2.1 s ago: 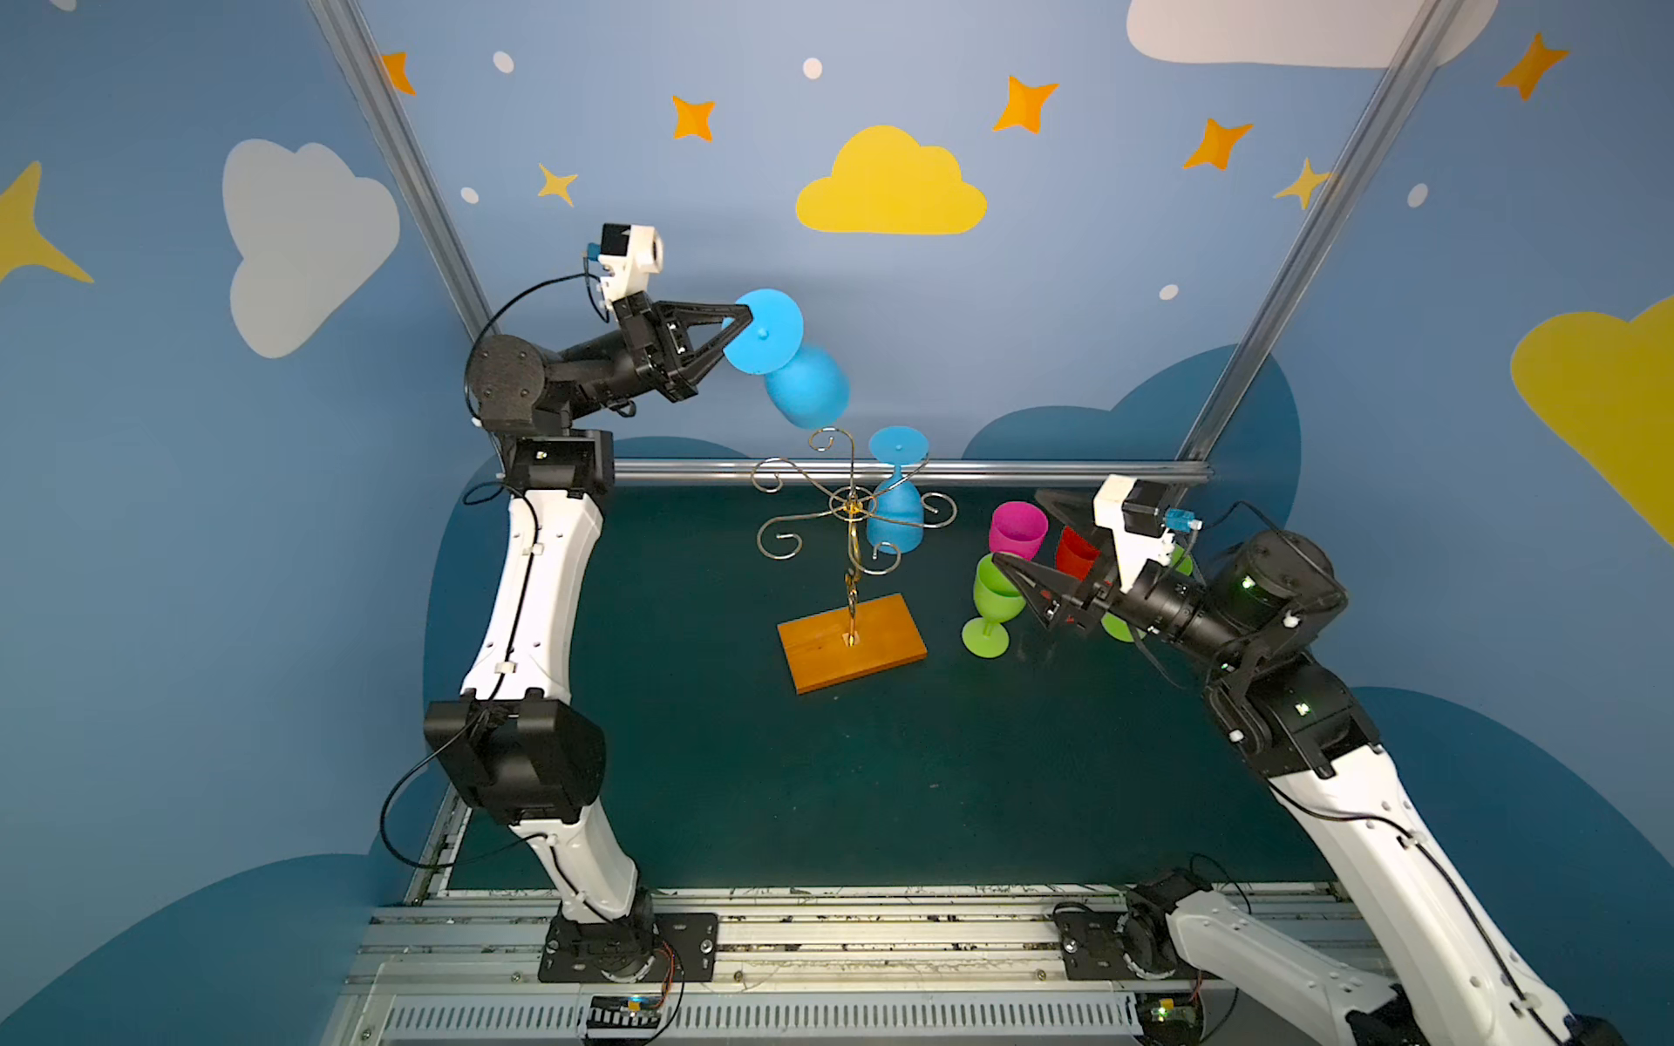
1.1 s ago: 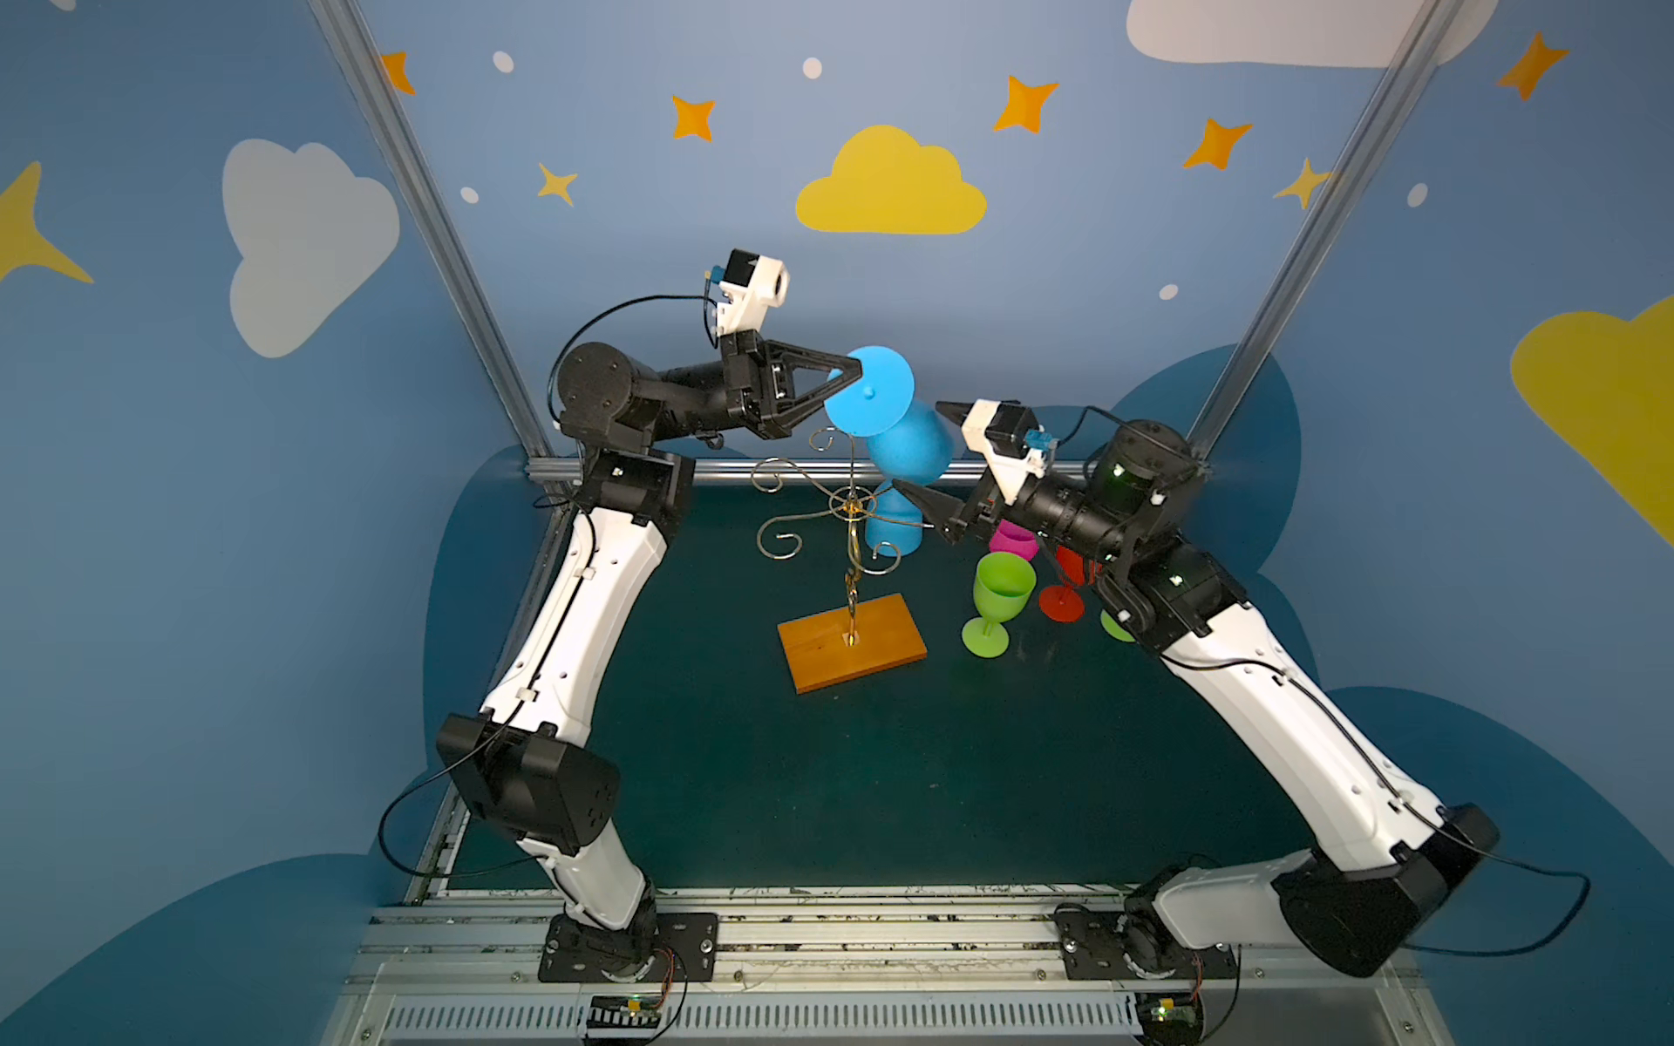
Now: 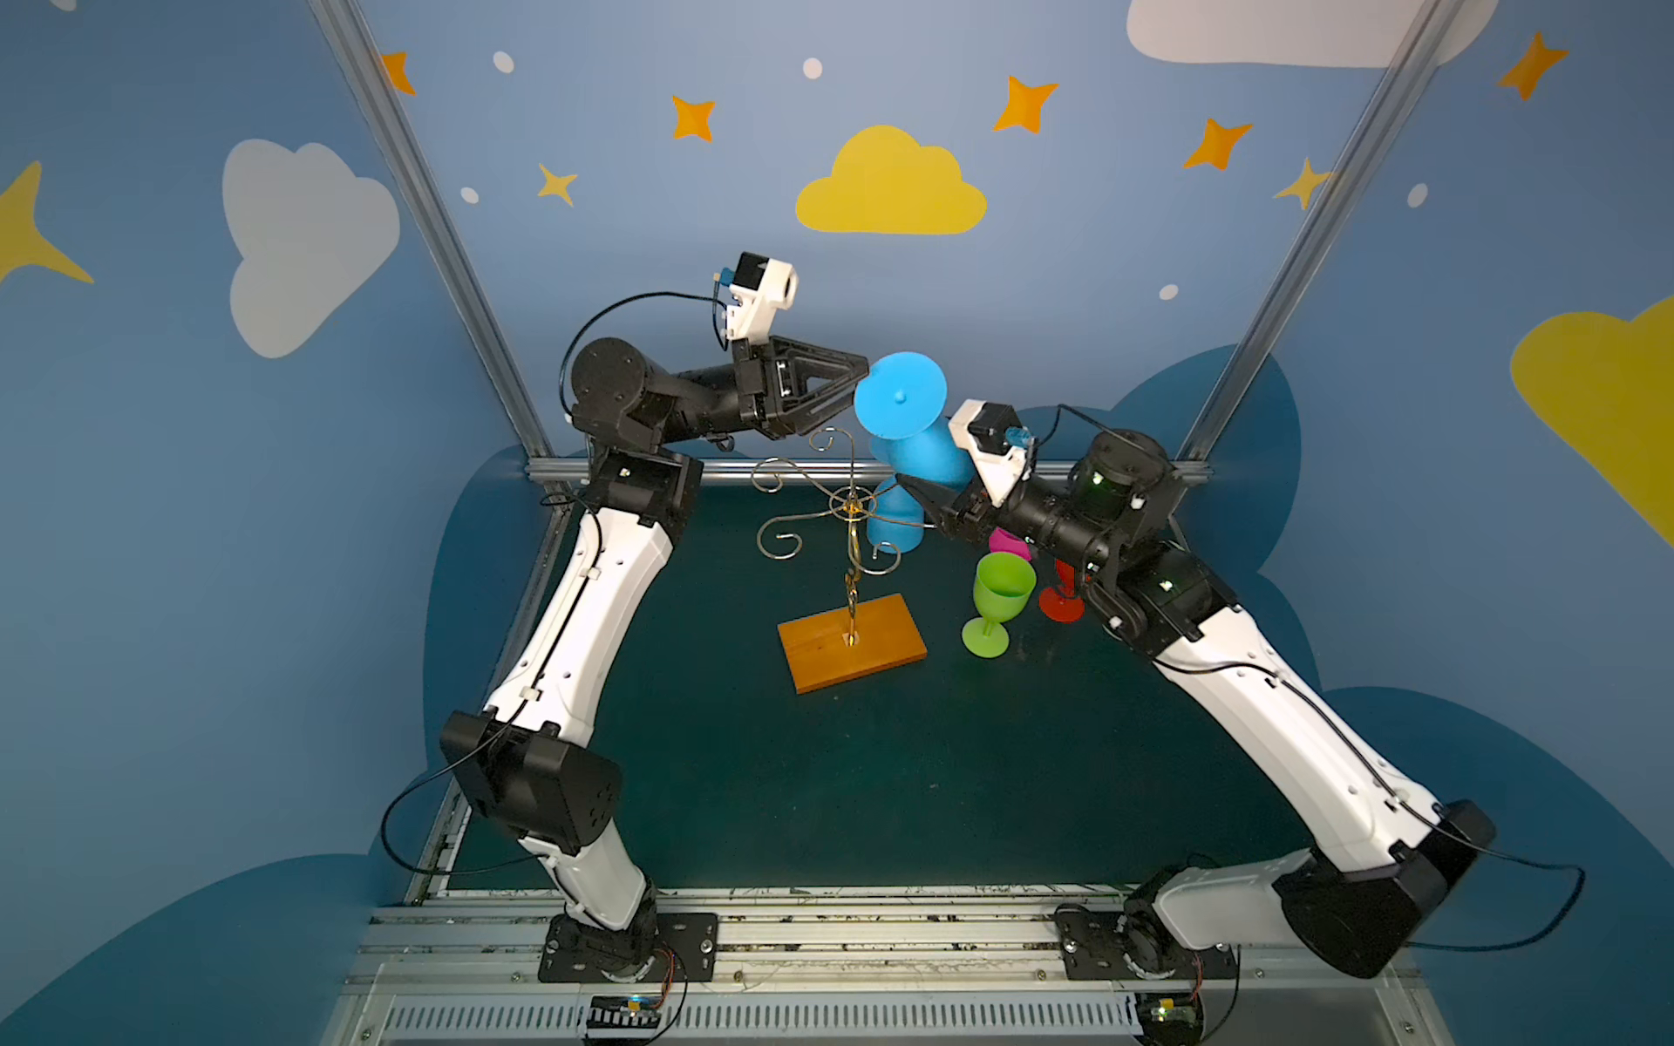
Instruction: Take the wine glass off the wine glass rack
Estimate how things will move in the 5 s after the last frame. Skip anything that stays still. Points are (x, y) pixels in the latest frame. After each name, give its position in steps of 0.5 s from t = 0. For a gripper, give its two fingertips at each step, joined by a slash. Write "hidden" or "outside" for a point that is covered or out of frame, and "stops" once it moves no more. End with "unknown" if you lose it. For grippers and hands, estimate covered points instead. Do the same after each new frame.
blue plastic wine glass: (918, 426) (1023, 484) (998, 516) (973, 549) (960, 549) (960, 539) (967, 535) (957, 523) (957, 523) (956, 522) (970, 521)
left gripper: (868, 361)/(863, 390) (879, 424)/(892, 452) (898, 445)/(908, 485) (918, 465)/(923, 518) (929, 486)/(929, 510) (897, 479)/(902, 489) (883, 478)/(889, 486) (874, 471)/(879, 476) (874, 471)/(879, 476) (873, 471)/(878, 476) (861, 464)/(874, 474)
right gripper: (897, 479)/(952, 418) (994, 541)/(1054, 484) (974, 574)/(1033, 522) (955, 607)/(1012, 560) (939, 604)/(997, 560) (944, 591)/(1010, 552) (985, 591)/(1043, 550) (1037, 592)/(1076, 561) (1019, 563)/(1052, 545) (1010, 544)/(1031, 532) (1025, 537)/(1035, 529)

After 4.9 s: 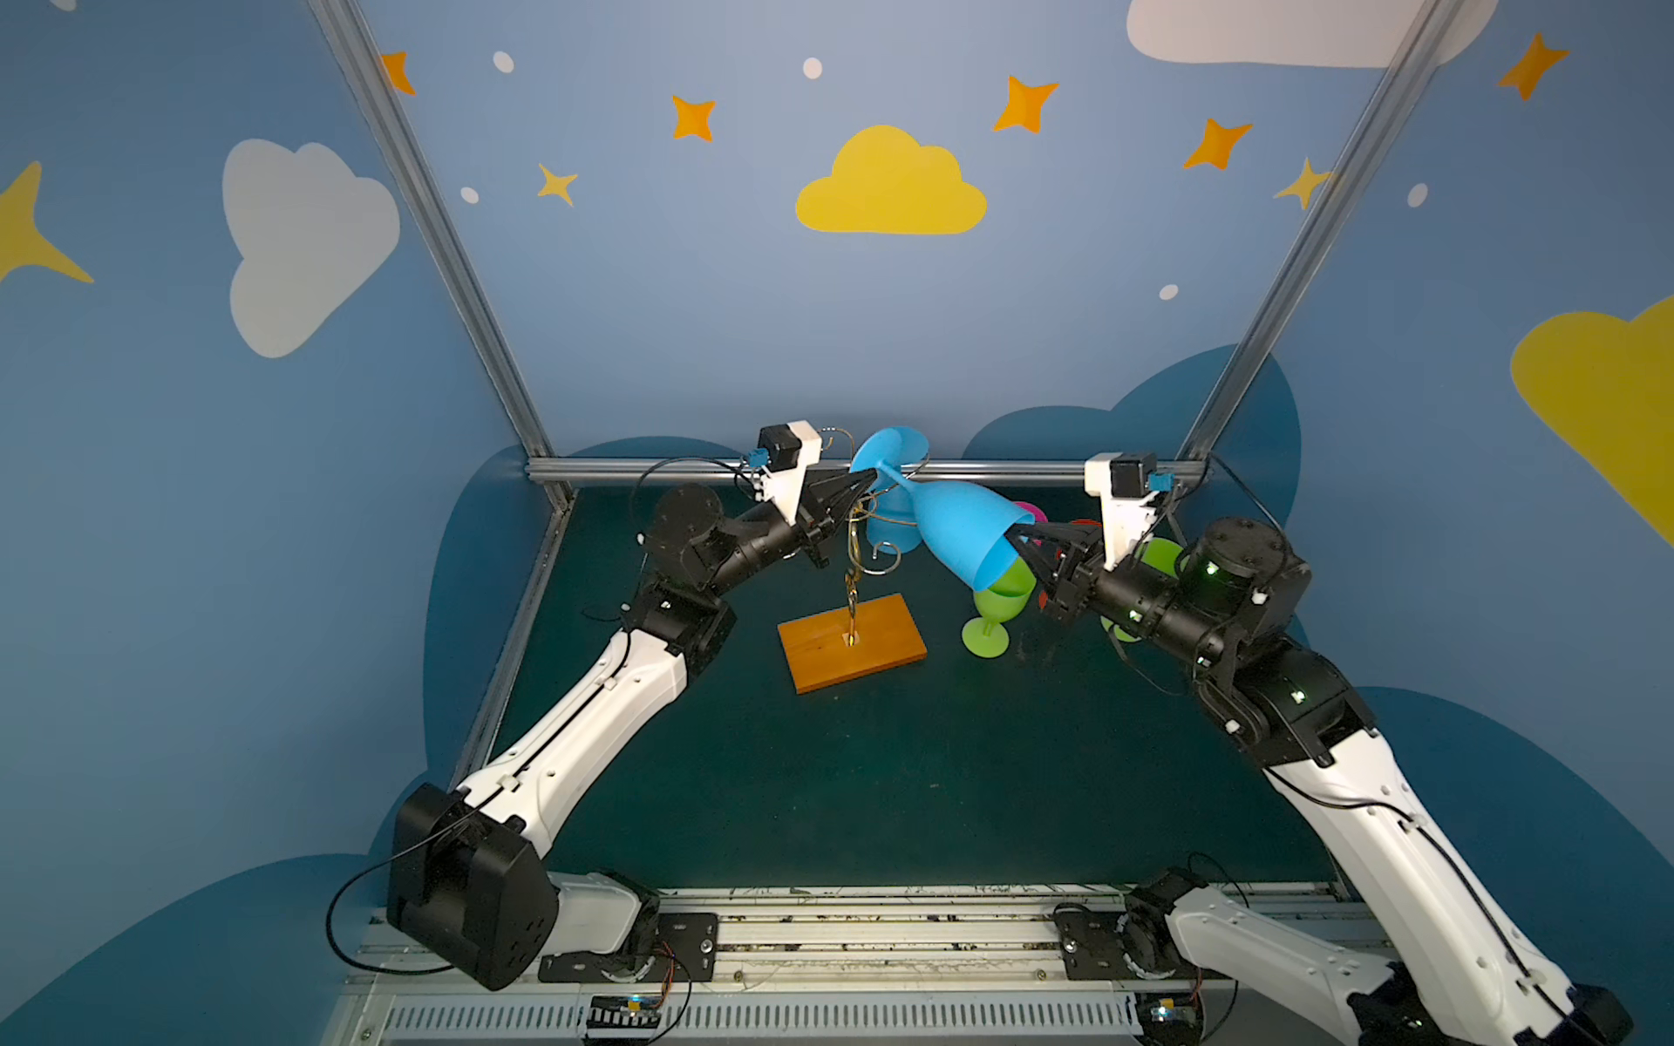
blue plastic wine glass: (955, 520) (1031, 522) (1061, 573) (1030, 653) (998, 684) (972, 672) (957, 667) (963, 654) stops
left gripper: (871, 471)/(876, 476) (819, 439)/(865, 468) (732, 413)/(800, 439) (663, 448)/(733, 465) (621, 473)/(692, 483) (608, 482)/(683, 488) (602, 484)/(677, 489) stops
right gripper: (1007, 533)/(1017, 526) (1097, 552)/(1107, 542) (1124, 593)/(1134, 585) (1084, 657)/(1090, 647) (1039, 675)/(1042, 664) (1001, 660)/(1000, 648) (991, 656)/(986, 643) (989, 625)/(999, 599) (1004, 549)/(1007, 533) (951, 473)/(953, 461) (911, 447)/(911, 436)

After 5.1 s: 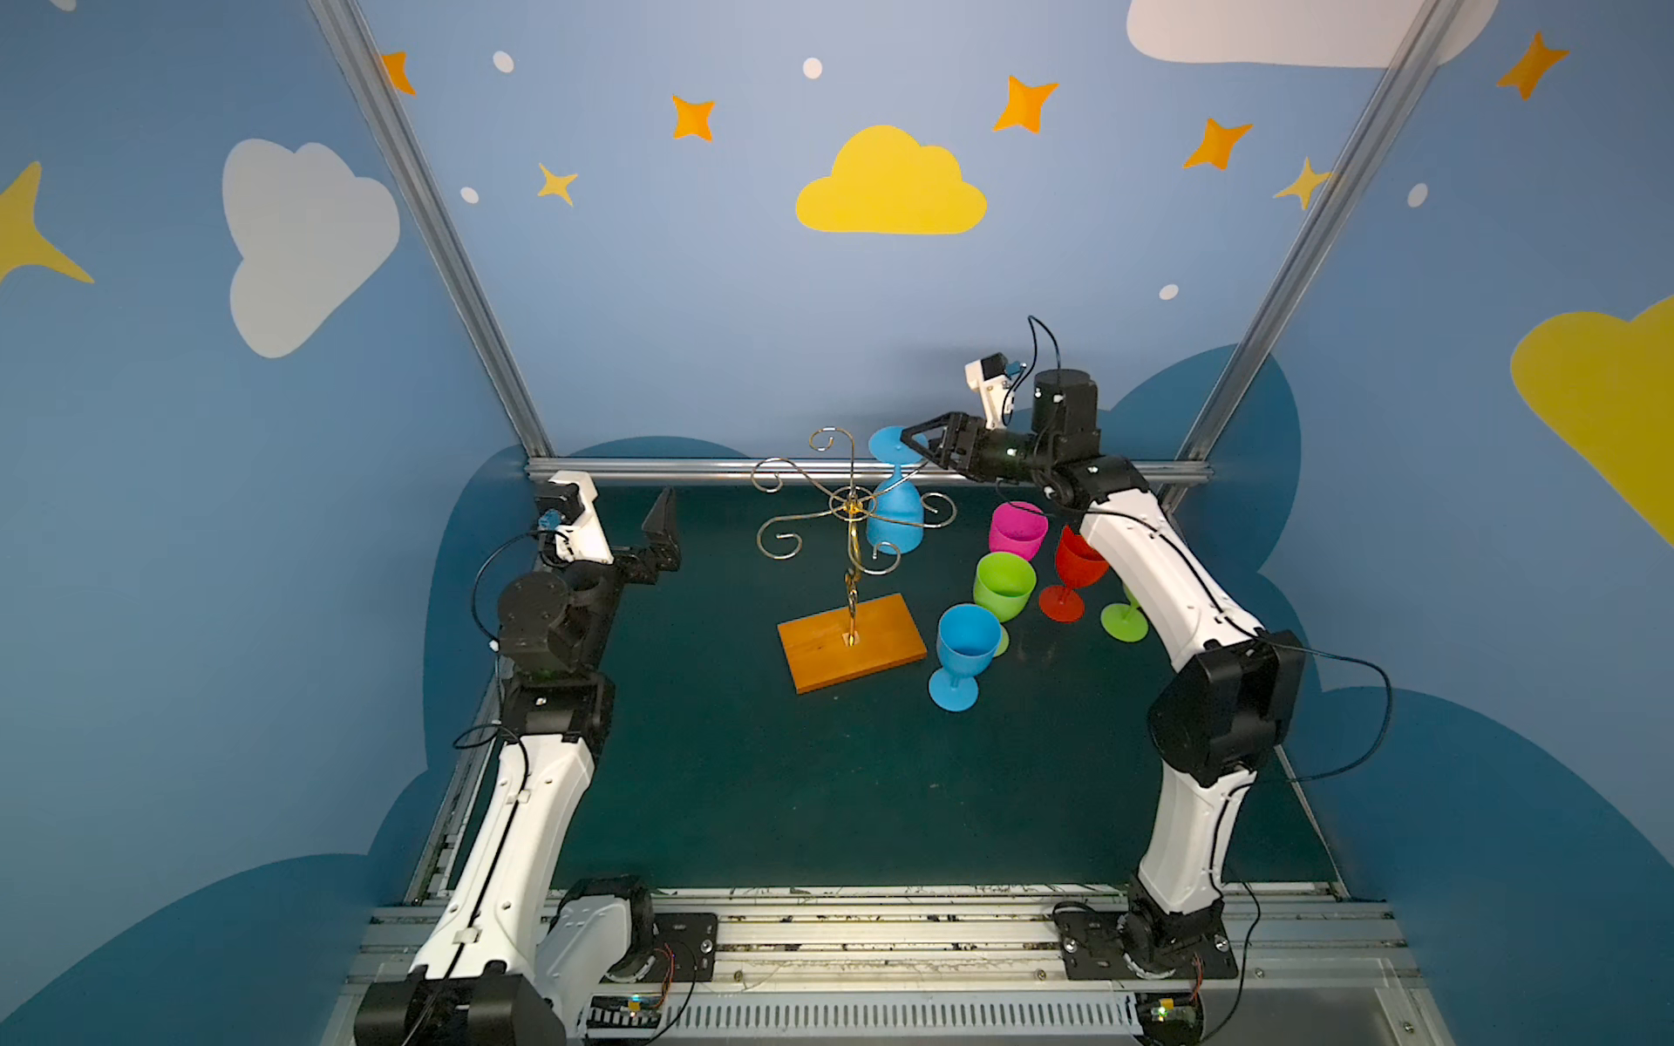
blue plastic wine glass: (897, 497) (897, 497) (892, 489) (895, 489) (921, 460) (908, 452) (905, 473) (913, 458) (913, 473) (902, 486) (888, 470)

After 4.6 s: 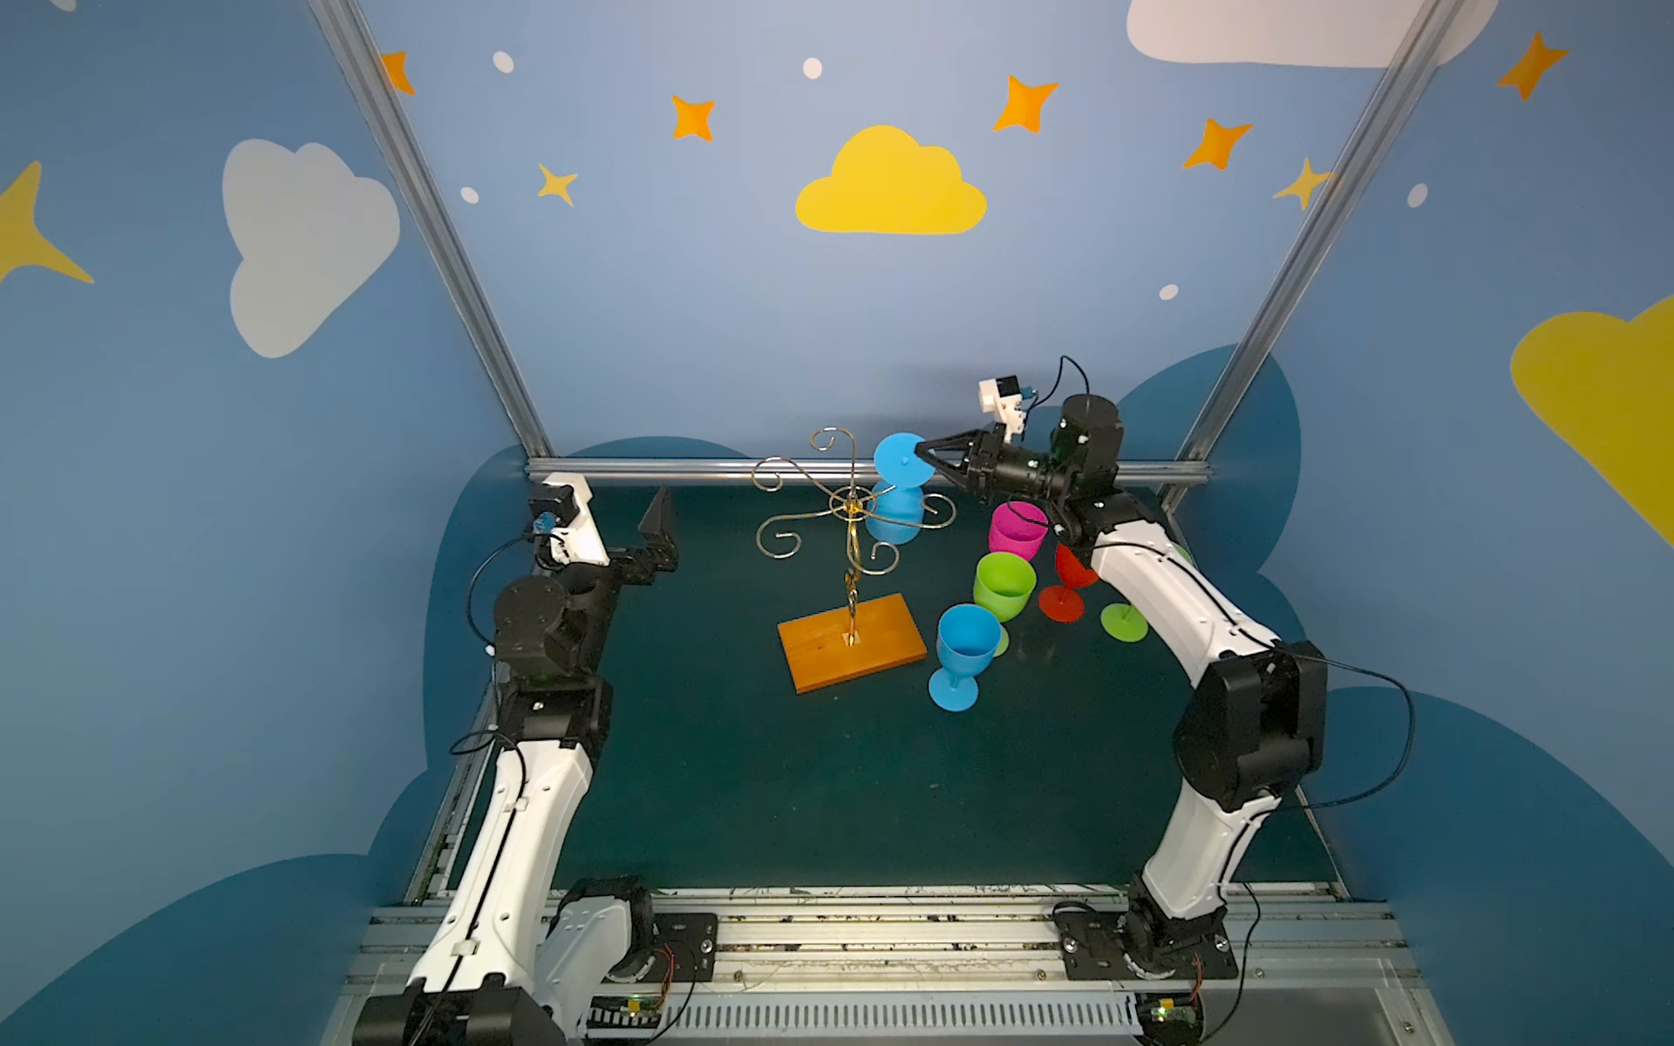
blue plastic wine glass: (900, 489) (885, 466) (886, 443) (947, 419) (979, 429) (964, 479) (930, 492) (923, 484) stops
left gripper: (589, 484)/(664, 489) (587, 484)/(663, 489) (590, 480)/(665, 486) (609, 461)/(679, 472) (694, 452)/(745, 474) (853, 464)/(867, 498) (908, 495)/(910, 506) (911, 486)/(911, 494) (899, 469)/(899, 476) stops
right gripper: (916, 452)/(916, 447) (901, 431)/(901, 425) (902, 410)/(902, 405) (966, 396)/(968, 391) (997, 414)/(1000, 408) (976, 472)/(979, 464) (941, 492)/(944, 484) (956, 515)/(977, 483) (967, 551)/(1012, 477) (926, 543)/(968, 458) (910, 526)/(947, 442)

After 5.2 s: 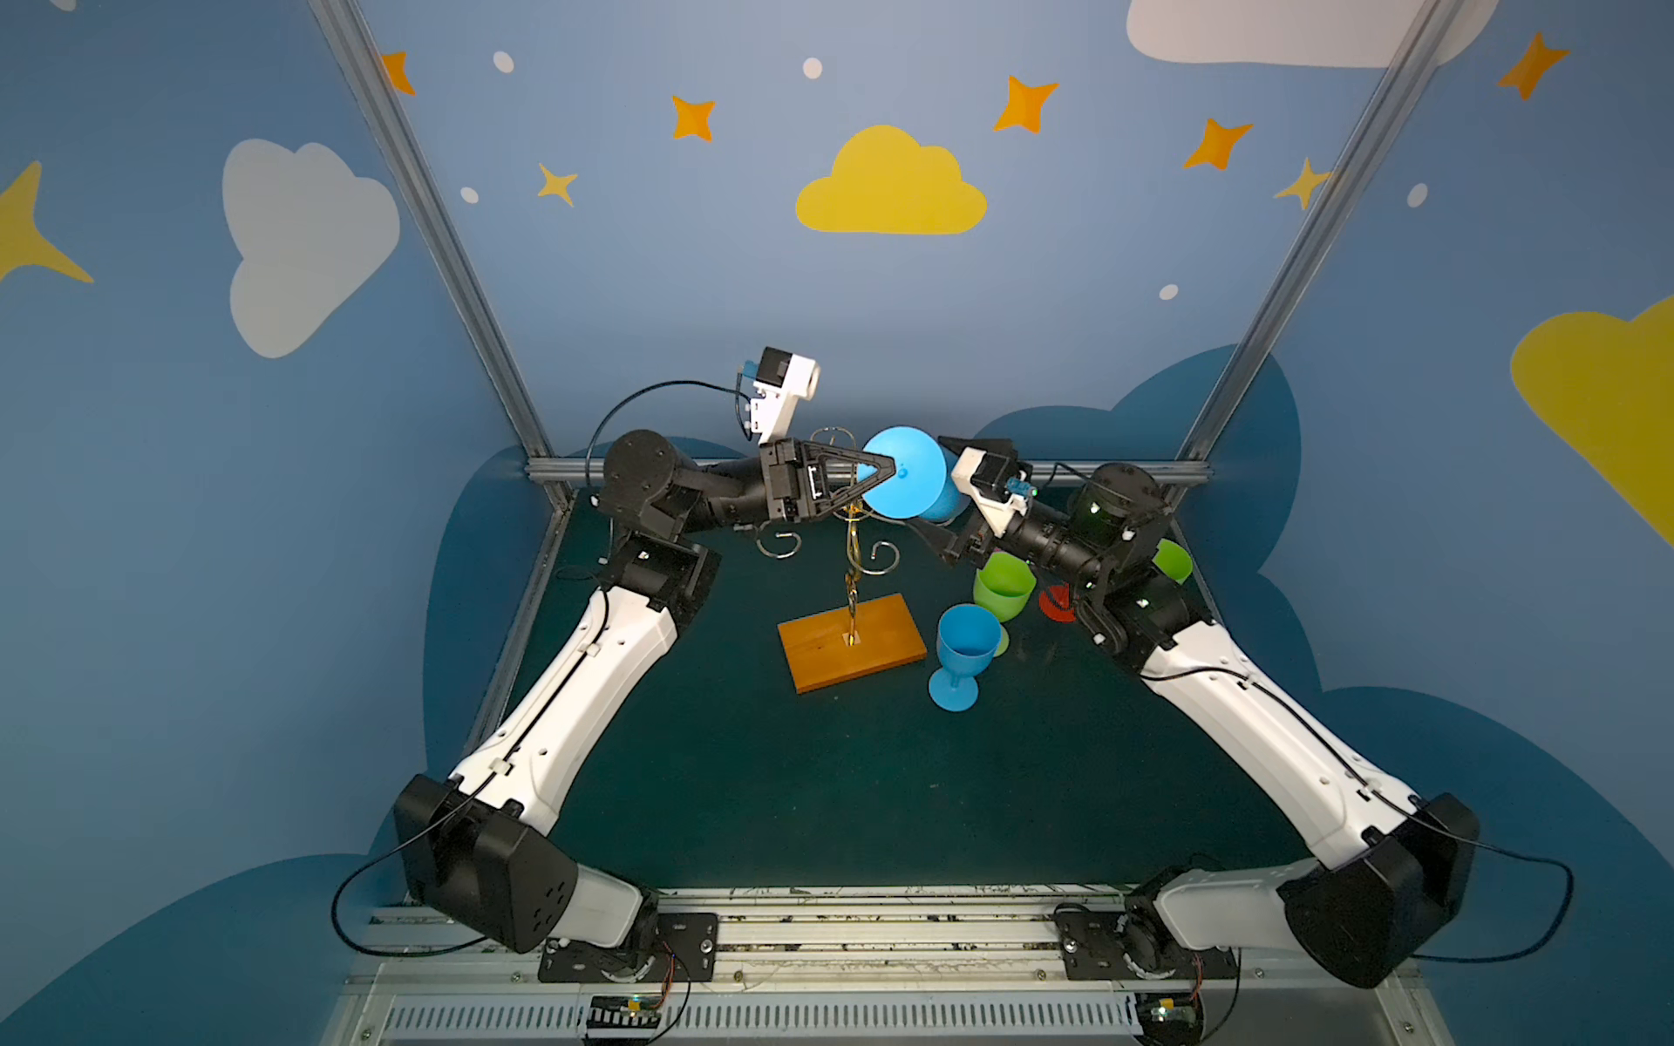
blue plastic wine glass: (913, 476) (938, 472) (962, 498) (944, 543) (919, 570) (919, 566) (915, 555) (911, 545) (912, 536) (940, 518) (928, 580)
left gripper: (895, 463)/(895, 471) (876, 467)/(882, 485) (861, 482)/(877, 530) (861, 500)/(882, 556) (863, 510)/(877, 538) (851, 506)/(858, 516) (833, 495)/(838, 503) (823, 488)/(828, 494) (813, 481)/(830, 493) (745, 471)/(805, 496) (627, 485)/(697, 492)
right gripper: (908, 523)/(942, 439) (920, 525)/(968, 462) (946, 564)/(998, 502) (940, 612)/(989, 552) (921, 633)/(972, 579) (936, 618)/(985, 569) (970, 591)/(1004, 548) (978, 563)/(998, 539) (974, 546)/(984, 535) (1014, 534)/(1024, 522) (1008, 577)/(1016, 565)

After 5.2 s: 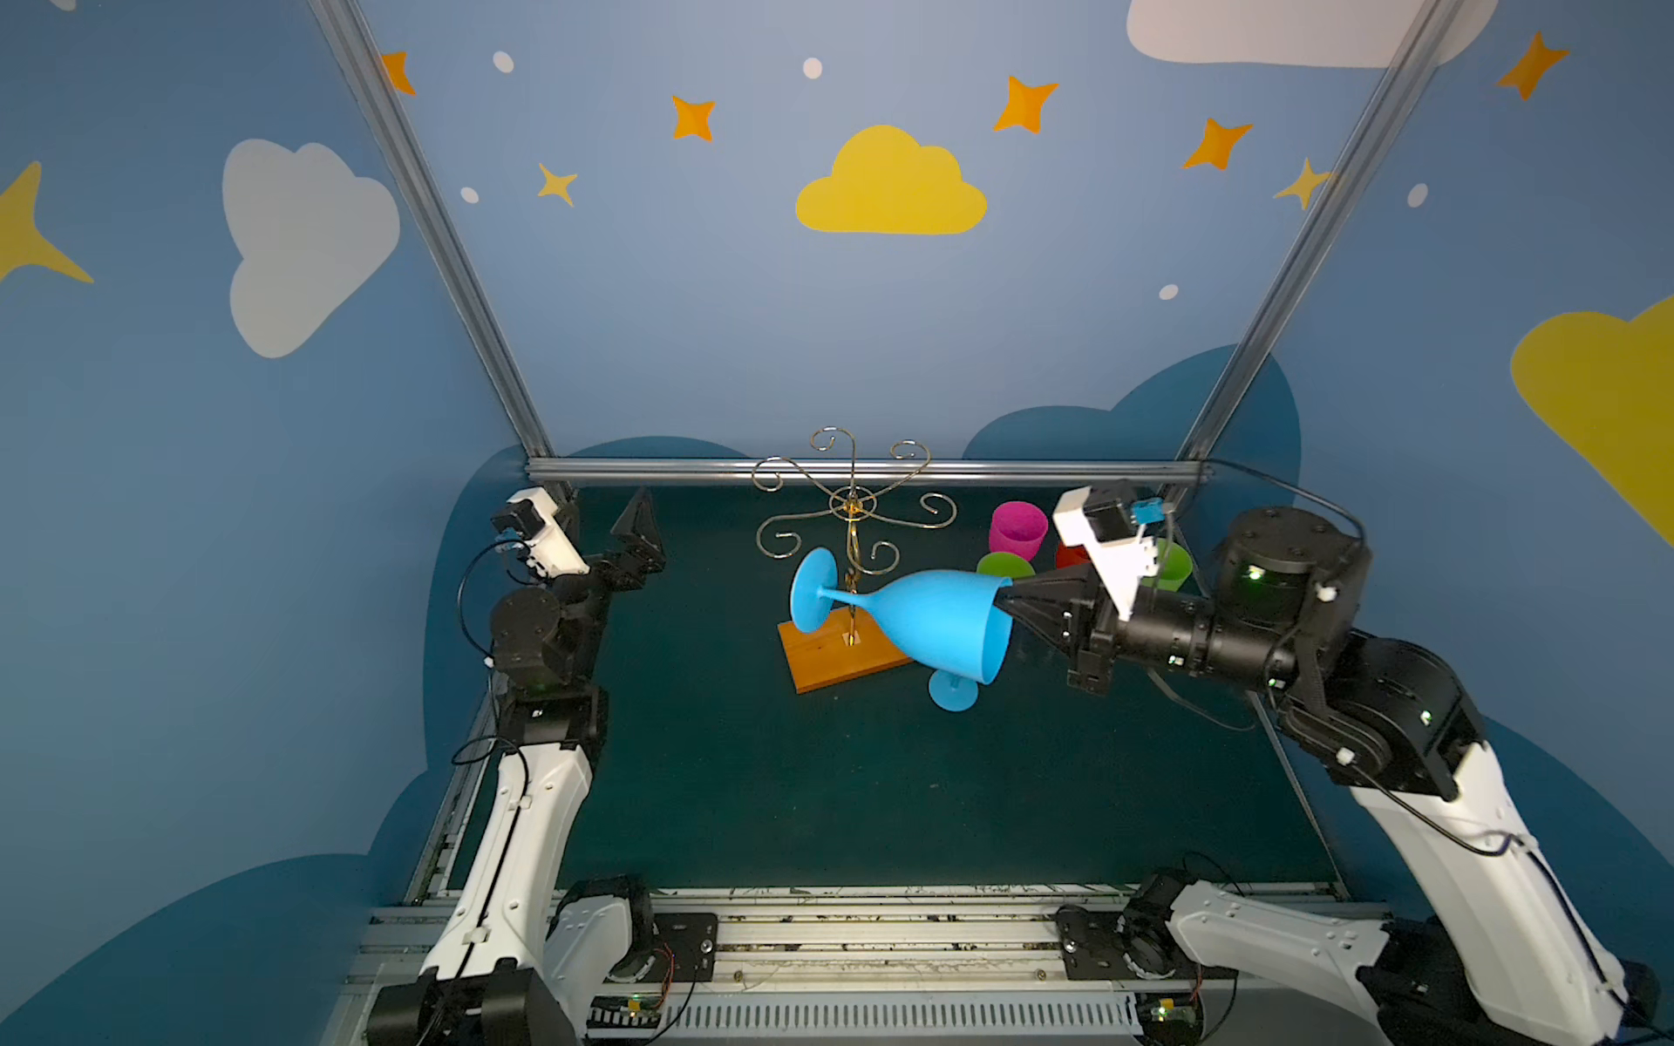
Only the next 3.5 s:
blue plastic wine glass: (916, 617) (934, 748) (934, 748) (917, 727) (909, 717) stops
left gripper: (576, 494)/(643, 489) (565, 510)/(636, 510) (562, 513)/(630, 513) (563, 514)/(632, 516) (566, 516)/(634, 517) (582, 529)/(647, 530) (673, 609)/(719, 617) (667, 636)/(706, 640)
right gripper: (997, 601)/(1004, 591) (983, 724)/(989, 714) (963, 730)/(968, 717) (965, 700)/(972, 696) (995, 664)/(1009, 676) (1028, 640)/(1049, 658) (1079, 683)/(1097, 653) (1068, 675)/(1086, 646)

